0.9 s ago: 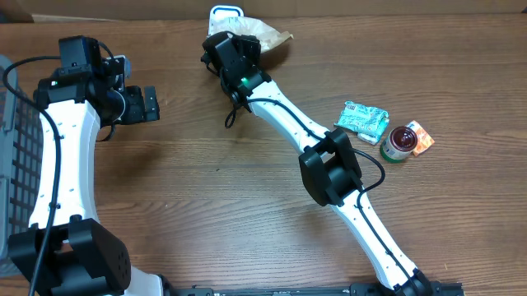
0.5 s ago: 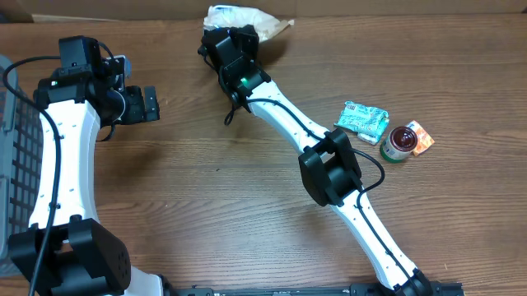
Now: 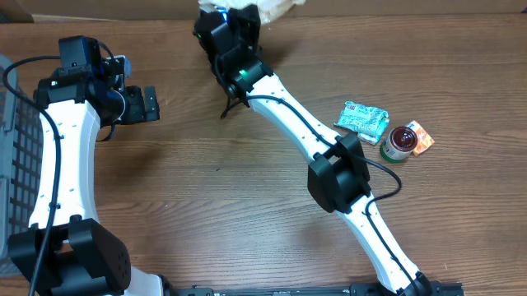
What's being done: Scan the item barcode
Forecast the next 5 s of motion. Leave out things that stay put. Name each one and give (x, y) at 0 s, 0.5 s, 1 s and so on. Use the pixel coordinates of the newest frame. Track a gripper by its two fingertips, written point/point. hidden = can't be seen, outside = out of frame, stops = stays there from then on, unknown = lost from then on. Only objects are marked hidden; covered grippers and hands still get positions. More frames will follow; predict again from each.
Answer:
beige and brown snack pouch: (251, 5) (263, 2) (296, 48) (338, 111) (341, 140) (339, 144) stops
robot's right gripper: (253, 10)/(253, 9) outside (316, 69)/(318, 67) (337, 115)/(338, 115) (334, 107)/(373, 110) (372, 86)/(424, 83) (408, 94)/(469, 95) (415, 118)/(469, 123) (388, 157)/(433, 159) (379, 164)/(421, 164) (378, 164)/(421, 164)

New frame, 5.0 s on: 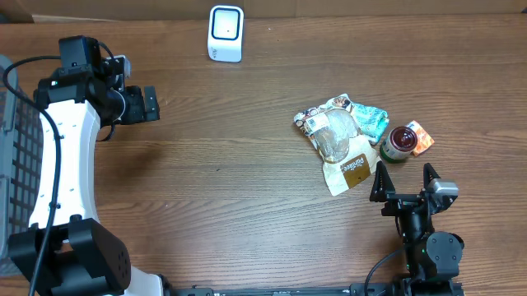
robot's left gripper: (117, 116)/(158, 108) (116, 116)/(157, 108) (91, 104)/(140, 96) (88, 136)/(141, 129) (116, 155)/(167, 159) (136, 168)/(182, 177) stops

